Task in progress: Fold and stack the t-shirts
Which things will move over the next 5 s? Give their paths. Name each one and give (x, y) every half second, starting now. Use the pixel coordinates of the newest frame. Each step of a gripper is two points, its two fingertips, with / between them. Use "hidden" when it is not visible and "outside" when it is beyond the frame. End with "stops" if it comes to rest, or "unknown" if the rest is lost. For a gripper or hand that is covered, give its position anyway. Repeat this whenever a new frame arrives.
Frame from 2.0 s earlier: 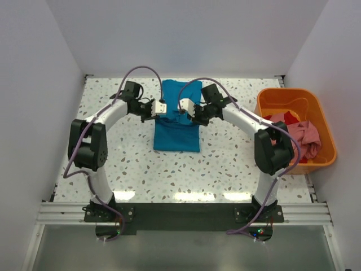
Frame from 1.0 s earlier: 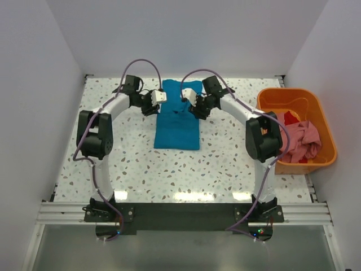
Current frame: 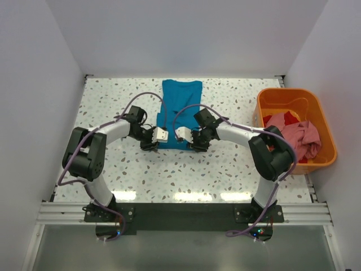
blue t-shirt: (179, 115) (179, 115) (181, 116) (182, 136) (183, 148) (186, 146) (187, 142) (186, 138) (186, 134) stops
robot's left gripper: (159, 143)/(158, 150) (158, 145)/(158, 146) (158, 128)/(158, 128) (156, 152)/(156, 152) (159, 145)/(159, 145) (168, 126)/(168, 126) (170, 120)/(170, 120) (171, 119)/(171, 119) (157, 102)/(161, 108) (176, 139)/(180, 141) (172, 143)/(175, 140)
robot's right gripper: (196, 152)/(195, 146) (195, 147)/(195, 147) (196, 126)/(196, 126) (202, 151)/(202, 151) (209, 150)/(209, 150) (211, 136)/(211, 136) (209, 127)/(209, 127) (207, 123)/(207, 123) (203, 113)/(209, 106) (186, 141)/(191, 139) (195, 145)/(199, 146)

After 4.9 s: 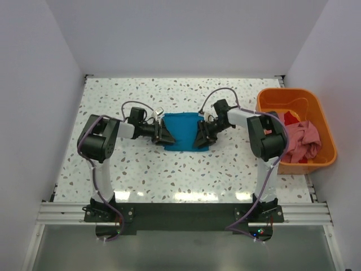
blue t-shirt: (186, 132) (187, 130) (187, 130) (198, 113) (217, 98) (218, 97) (219, 96) (220, 95) (227, 94) (237, 91) (249, 88)
robot's left gripper: (173, 143)/(176, 141) (151, 116)/(159, 117) (132, 109)/(146, 115) (131, 116)/(145, 123) (133, 120)/(145, 126) (131, 121)/(143, 126) (131, 121)/(144, 126) (130, 120)/(143, 126) (128, 122)/(141, 127) (127, 123)/(140, 128) (125, 124)/(138, 129)
robot's right gripper: (194, 146)/(198, 148) (192, 130)/(202, 126) (182, 137)/(194, 128) (192, 121)/(203, 114) (213, 104)/(225, 98) (215, 102)/(227, 94) (186, 90)/(199, 84) (189, 102)/(199, 100) (197, 100)/(208, 98) (211, 95)/(222, 94) (221, 91)/(232, 90)

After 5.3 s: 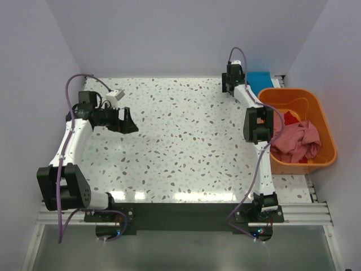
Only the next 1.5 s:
robot's left gripper: (125, 125)/(138, 129) (124, 123)/(137, 127) (117, 93)/(133, 99) (136, 127)/(151, 133)
robot's right gripper: (228, 89)/(240, 88) (224, 88)/(240, 86) (205, 66)/(224, 59) (216, 140)/(232, 132)

